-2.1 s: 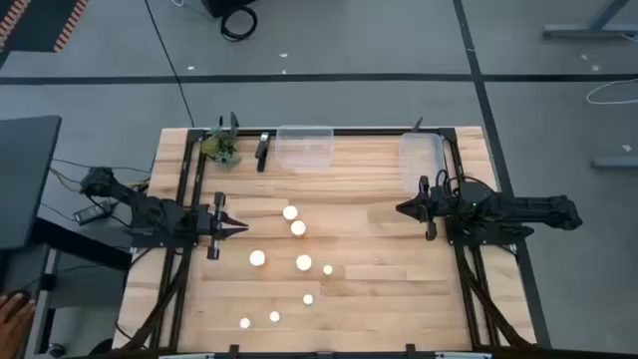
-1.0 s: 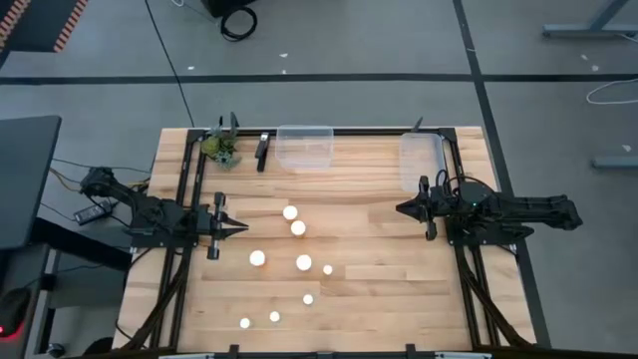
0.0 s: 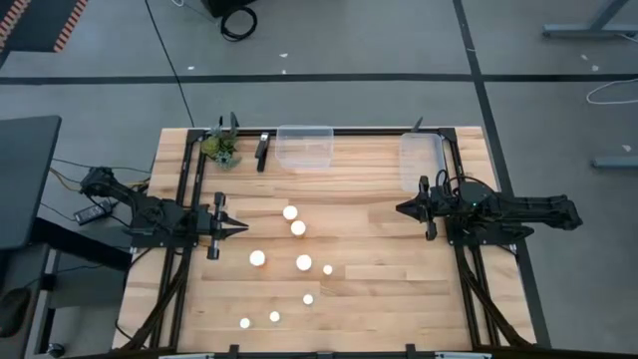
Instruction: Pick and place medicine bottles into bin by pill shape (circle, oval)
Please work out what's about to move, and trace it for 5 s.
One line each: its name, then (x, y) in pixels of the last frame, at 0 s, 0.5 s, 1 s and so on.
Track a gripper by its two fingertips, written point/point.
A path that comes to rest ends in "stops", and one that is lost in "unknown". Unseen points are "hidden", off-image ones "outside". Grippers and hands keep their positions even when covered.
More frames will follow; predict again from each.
robot's right gripper: (395, 209)/(395, 207) (395, 209)/(395, 207) (395, 209)/(395, 207) (395, 209)/(395, 207) (395, 209)/(395, 207) (395, 208)/(395, 206) (399, 202)/(398, 200) (400, 200)/(399, 198) (394, 199)/(394, 197) (369, 205)/(369, 203) (349, 222)/(349, 219)

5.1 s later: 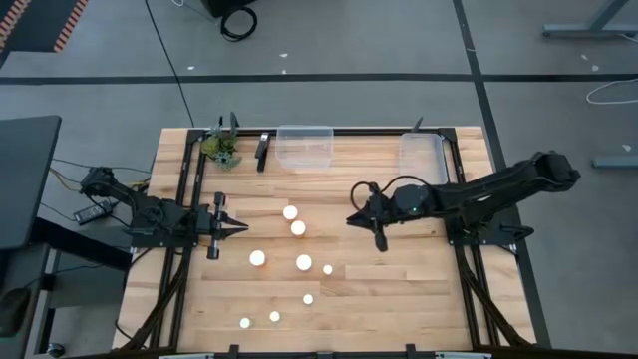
robot's right gripper: (346, 224)/(346, 221) (338, 231)/(338, 225) (335, 234)/(335, 227) (323, 240)/(323, 233) (312, 259)/(311, 249) (319, 262)/(319, 247) (320, 273)/(318, 257) (324, 277)/(321, 261) (327, 280)/(325, 263) stops

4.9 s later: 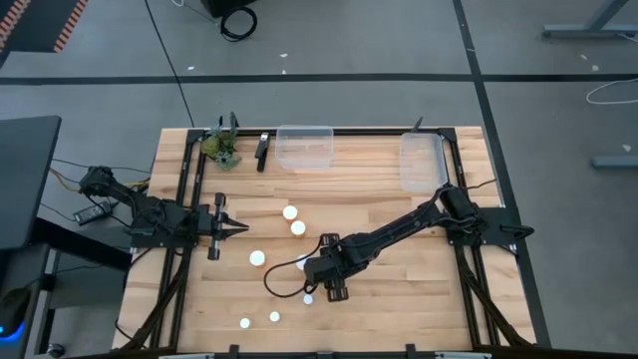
robot's right gripper: (327, 279)/(325, 264) (328, 278)/(327, 263) (326, 275)/(326, 263) (327, 270)/(326, 263) (334, 258)/(334, 250) (340, 234)/(341, 226) (354, 209)/(356, 201) (377, 180)/(381, 173) (400, 150)/(406, 145) (412, 139)/(419, 135) (413, 145)/(419, 142)

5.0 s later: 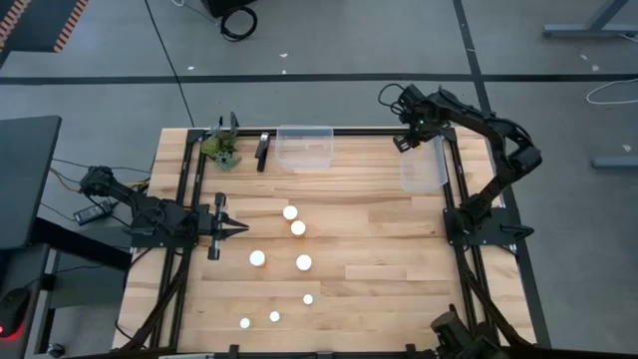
robot's right gripper: (413, 145)/(419, 142) (410, 147)/(416, 145) (408, 153)/(414, 150) (407, 153)/(415, 150) (408, 152)/(417, 148) (404, 150)/(414, 146) (399, 144)/(409, 138) (376, 160)/(384, 152) (345, 216)/(350, 205) (319, 258)/(320, 245) (306, 291)/(303, 277)

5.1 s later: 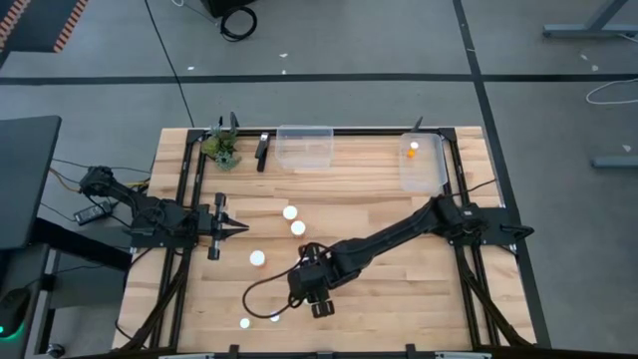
robot's right gripper: (306, 294)/(303, 280) (302, 304)/(298, 290) (304, 308)/(298, 295) (308, 313)/(300, 297) (312, 309)/(304, 294) (309, 306)/(304, 295) (313, 296)/(309, 287) (327, 275)/(324, 266) (338, 249)/(337, 239) (367, 202)/(370, 193) (390, 158)/(396, 152)

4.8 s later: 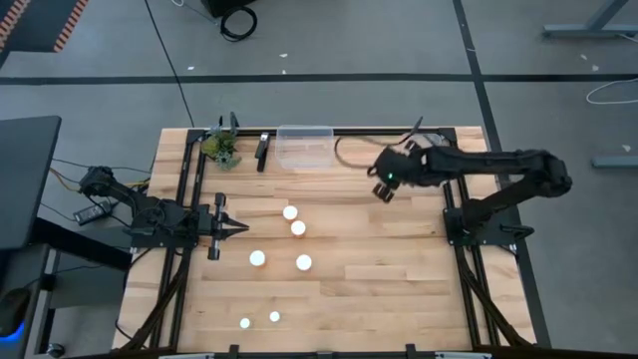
robot's right gripper: (382, 173)/(388, 165) (403, 149)/(410, 144) (412, 164)/(419, 160) (410, 166)/(417, 162) (406, 168)/(413, 164) (405, 169)/(413, 165) (402, 164)/(410, 159) (386, 172)/(393, 166) (358, 203)/(363, 196) (332, 228)/(336, 219) (306, 243)/(308, 232)

